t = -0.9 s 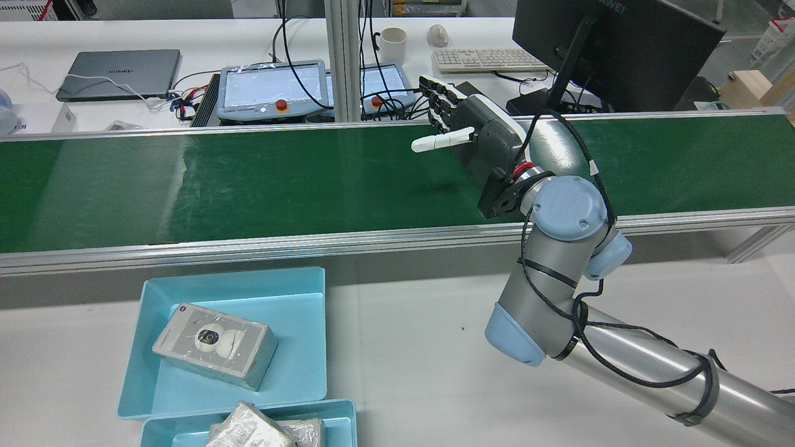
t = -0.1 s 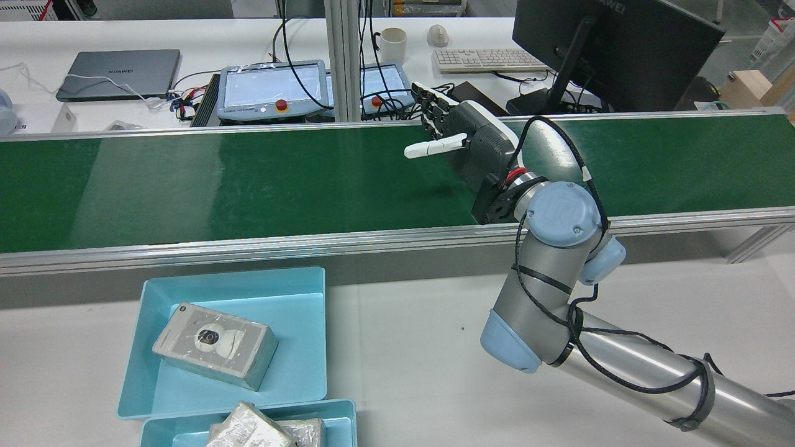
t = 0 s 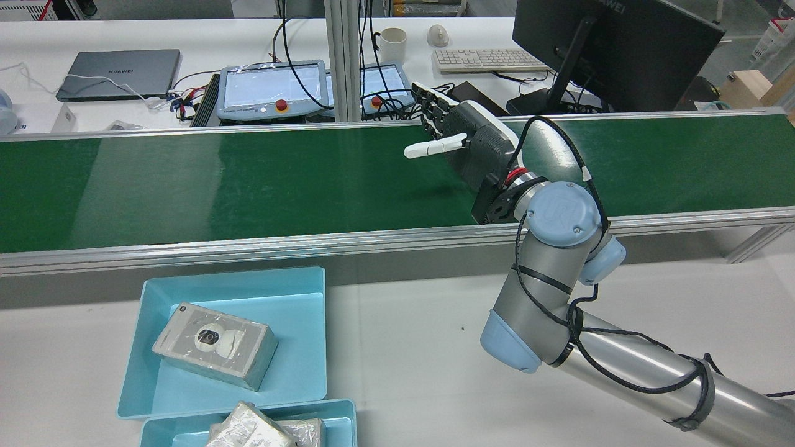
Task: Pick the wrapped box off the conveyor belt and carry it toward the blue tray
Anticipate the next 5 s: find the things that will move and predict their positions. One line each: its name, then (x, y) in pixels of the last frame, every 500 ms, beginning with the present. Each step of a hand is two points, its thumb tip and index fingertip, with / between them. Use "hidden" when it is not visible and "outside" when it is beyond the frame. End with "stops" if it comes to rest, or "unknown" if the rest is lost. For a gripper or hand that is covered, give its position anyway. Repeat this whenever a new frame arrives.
plastic-wrapped white box: hidden hidden hidden (4, 171) (15, 159) (32, 153) (55, 150) (73, 148) (112, 147) (151, 144) (180, 143)
five-fingered robot hand: (406, 153)/(412, 84) (403, 154)/(404, 85) (400, 154)/(396, 85) (397, 155)/(389, 86) (399, 156)/(390, 88) (404, 155)/(393, 87) (405, 156)/(394, 89) (404, 158)/(394, 91) (401, 159)/(390, 92) (402, 148)/(401, 79) (393, 151)/(393, 81)

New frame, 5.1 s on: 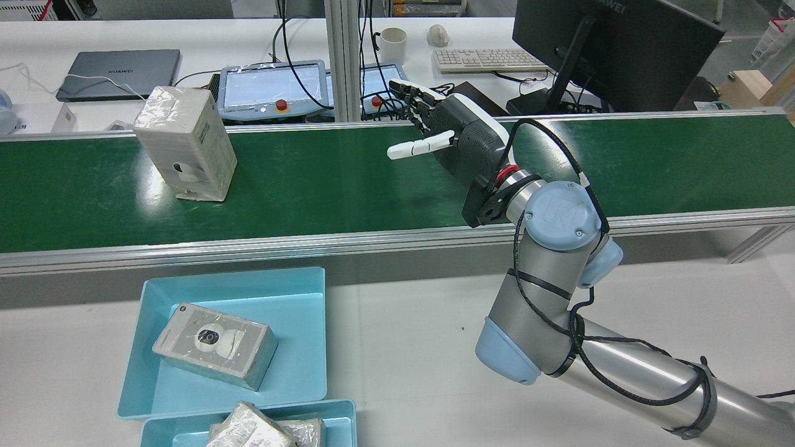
plastic-wrapped white box: (185, 143) (230, 142) (261, 140) (292, 138) (324, 137) (357, 136) (383, 135) (396, 138) (342, 157) (245, 184) (188, 200)
five-fingered robot hand: (390, 153)/(390, 82) (389, 159)/(385, 87) (392, 161)/(389, 90) (393, 160)/(389, 90) (393, 158)/(387, 89) (388, 158)/(386, 92) (385, 160)/(386, 98) (393, 160)/(389, 104) (359, 150)/(359, 100) (295, 135)/(306, 92) (256, 127)/(275, 87)

